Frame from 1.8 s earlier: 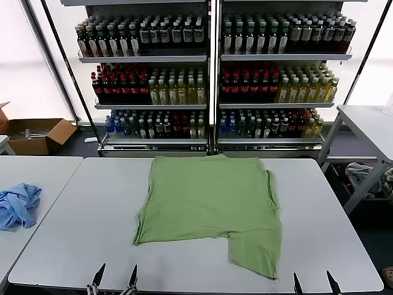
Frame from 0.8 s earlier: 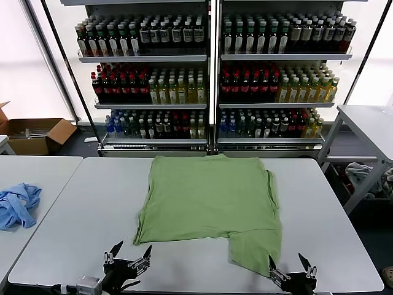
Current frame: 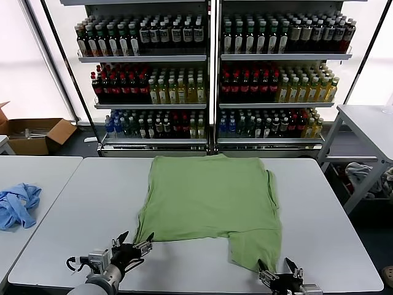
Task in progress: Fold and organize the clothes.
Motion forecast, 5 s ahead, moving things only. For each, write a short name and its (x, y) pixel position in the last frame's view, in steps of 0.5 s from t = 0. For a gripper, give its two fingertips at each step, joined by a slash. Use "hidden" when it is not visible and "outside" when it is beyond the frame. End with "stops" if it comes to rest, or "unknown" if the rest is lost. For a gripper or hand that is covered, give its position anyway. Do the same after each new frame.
green polo shirt: (212, 203) (212, 203) (212, 202) (212, 196) (212, 187) (211, 182) stops
robot's left gripper: (129, 234)/(153, 235) (136, 236)/(147, 236) (142, 237)/(143, 237) (141, 213)/(142, 213) (150, 190)/(151, 190) (149, 185)/(151, 185) (152, 182)/(153, 182) (150, 180)/(152, 180) (137, 176)/(152, 176) (132, 189)/(156, 190) (139, 199)/(161, 200)
robot's right gripper: (284, 260)/(258, 260) (272, 258)/(260, 258) (268, 255)/(266, 255) (275, 225)/(273, 225) (276, 193)/(275, 194) (270, 176)/(269, 177) (266, 171)/(264, 171) (271, 174)/(262, 177) (279, 172)/(258, 177) (279, 185)/(256, 188) (290, 200)/(267, 199)

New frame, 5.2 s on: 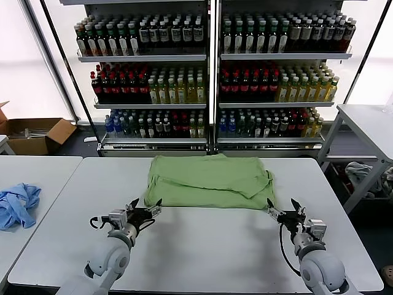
green polo shirt: (211, 181) (211, 181) (211, 181) (211, 182) (212, 186) (210, 208) (208, 229) (207, 236) stops
robot's left gripper: (139, 200)/(161, 200) (137, 200)/(158, 200) (139, 199)/(157, 199) (147, 201)/(155, 201) (145, 201)/(146, 201) (132, 230)/(134, 230) (120, 260)/(121, 260) (112, 266)/(127, 268) (121, 233)/(150, 238) (136, 195)/(160, 199) (136, 191)/(157, 194)
robot's right gripper: (291, 201)/(268, 200) (285, 202)/(264, 201) (275, 204)/(263, 204) (271, 204)/(269, 204) (276, 207)/(274, 207) (276, 243)/(274, 244) (281, 269)/(279, 270) (295, 275)/(277, 279) (301, 227)/(273, 232) (268, 173)/(247, 176) (258, 166)/(238, 169)

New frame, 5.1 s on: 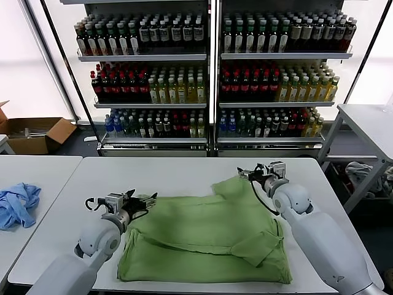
green polo shirt: (207, 237) (207, 237) (207, 237) (207, 237) (207, 237) (207, 241) (207, 246) (206, 252) (207, 253) stops
robot's left gripper: (135, 191)/(156, 194) (132, 194)/(153, 196) (131, 199)/(151, 200) (141, 201)/(150, 202) (146, 200)/(147, 200) (142, 195)/(143, 195) (136, 210)/(137, 210) (133, 227)/(134, 227) (133, 236)/(134, 237) (132, 235)/(133, 235) (131, 236)/(136, 238)
robot's right gripper: (258, 170)/(239, 173) (256, 179)/(237, 182) (253, 179)/(234, 182) (247, 182)/(237, 184) (241, 181)/(240, 182) (246, 174)/(244, 174) (248, 195)/(247, 196) (256, 216)/(254, 217) (267, 231)/(265, 231) (280, 234)/(278, 234) (297, 236)/(287, 236)

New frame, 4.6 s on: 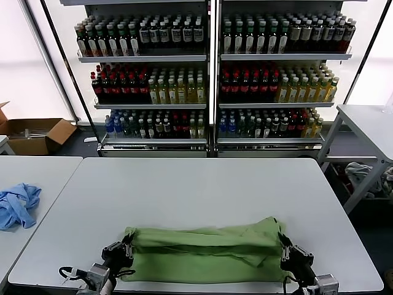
green polo shirt: (208, 254) (209, 255) (211, 255) (211, 255) (211, 255) (212, 255) (205, 253) (166, 246) (126, 240) (140, 242) (154, 243)
robot's left gripper: (131, 234)/(133, 235) (129, 236)/(137, 239) (119, 232)/(145, 240) (122, 244)/(149, 245) (123, 245)/(148, 242) (132, 246)/(149, 243) (141, 242)/(145, 241) (94, 222)/(96, 221) (60, 211)/(62, 211) (122, 214)/(123, 214) (160, 225)/(161, 225)
robot's right gripper: (283, 236)/(281, 236) (300, 233)/(287, 232) (319, 215)/(288, 214) (330, 229)/(300, 228) (340, 236)/(309, 234) (343, 236)/(311, 234) (342, 235)/(311, 232) (339, 229)/(308, 226) (339, 227)/(308, 224) stops

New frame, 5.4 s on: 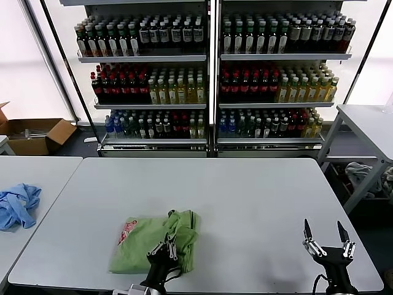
green polo shirt: (156, 243) (157, 243) (158, 243) (158, 243) (158, 243) (159, 243) (162, 243) (162, 242) (158, 240) (149, 234) (139, 228)
robot's left gripper: (174, 228)/(175, 228) (179, 223)/(185, 224) (193, 235)/(213, 244) (176, 223)/(203, 233) (112, 222)/(139, 224) (106, 237)/(131, 236) (117, 242)/(141, 241) (129, 239)/(138, 239) (118, 223)/(120, 223) (65, 187)/(67, 187) (121, 208)/(124, 209)
robot's right gripper: (337, 223)/(306, 221) (335, 223)/(304, 221) (333, 223)/(303, 221) (334, 222)/(303, 220) (336, 221)/(305, 219) (335, 221)/(304, 219) (335, 222)/(303, 220) (335, 221)/(303, 220) (333, 217)/(302, 215) (333, 213)/(302, 211) (334, 214)/(303, 212)

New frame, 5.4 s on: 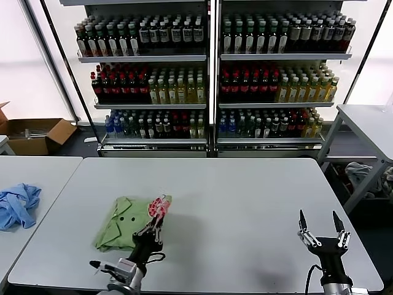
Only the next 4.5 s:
green polo shirt: (131, 223) (140, 225) (146, 227) (146, 227) (146, 227) (146, 226) (146, 226) (164, 224) (193, 222) (211, 222)
robot's left gripper: (160, 214)/(162, 215) (171, 196)/(188, 202) (140, 180)/(169, 188) (122, 186)/(153, 194) (118, 192)/(149, 200) (117, 194)/(147, 202) (116, 195)/(147, 203) (110, 194)/(141, 199) (105, 194)/(134, 197) (105, 195)/(134, 197)
robot's right gripper: (333, 213)/(302, 212) (322, 209)/(291, 208) (258, 200)/(234, 201) (208, 211)/(185, 217) (201, 222)/(178, 229) (198, 223)/(177, 229) (186, 226)/(178, 228) (192, 221)/(190, 221) (231, 219)/(229, 219) (257, 210)/(247, 213)

